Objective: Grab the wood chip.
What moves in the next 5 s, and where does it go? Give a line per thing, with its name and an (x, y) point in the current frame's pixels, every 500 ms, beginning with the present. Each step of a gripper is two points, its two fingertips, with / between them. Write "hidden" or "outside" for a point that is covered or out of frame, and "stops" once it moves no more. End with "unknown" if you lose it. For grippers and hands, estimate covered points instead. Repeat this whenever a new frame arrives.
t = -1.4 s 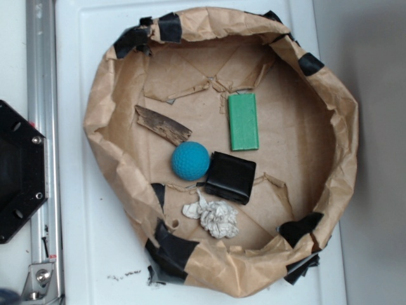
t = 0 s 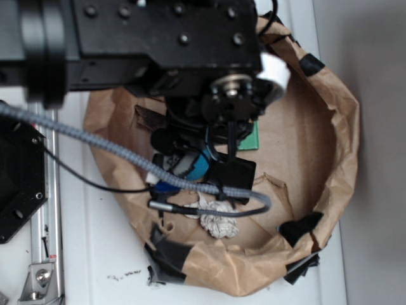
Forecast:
black robot gripper: (183, 118)/(230, 130) (184, 82)/(233, 93) (178, 81)/(224, 94) (165, 95)/(208, 110) (158, 102)/(200, 116) (161, 109)/(205, 121) (192, 113)/(241, 126) (198, 102)/(247, 119) (151, 102)/(194, 117) (152, 117)/(193, 130) (165, 121)/(203, 133)

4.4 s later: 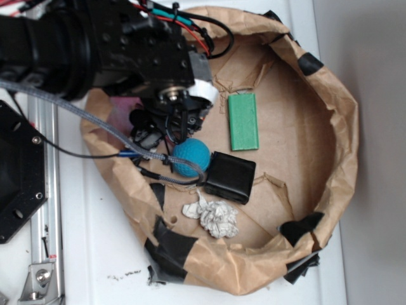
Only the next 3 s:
blue dimpled ball: (190, 158) (192, 155) (194, 151) (196, 146) (195, 146) hidden (162, 126)
black robot gripper: (150, 116)/(192, 130) (162, 120)/(201, 132) (169, 122)/(201, 132) (175, 123)/(198, 130) (182, 126)/(201, 132) (193, 135)/(214, 139) (197, 140)/(219, 144)

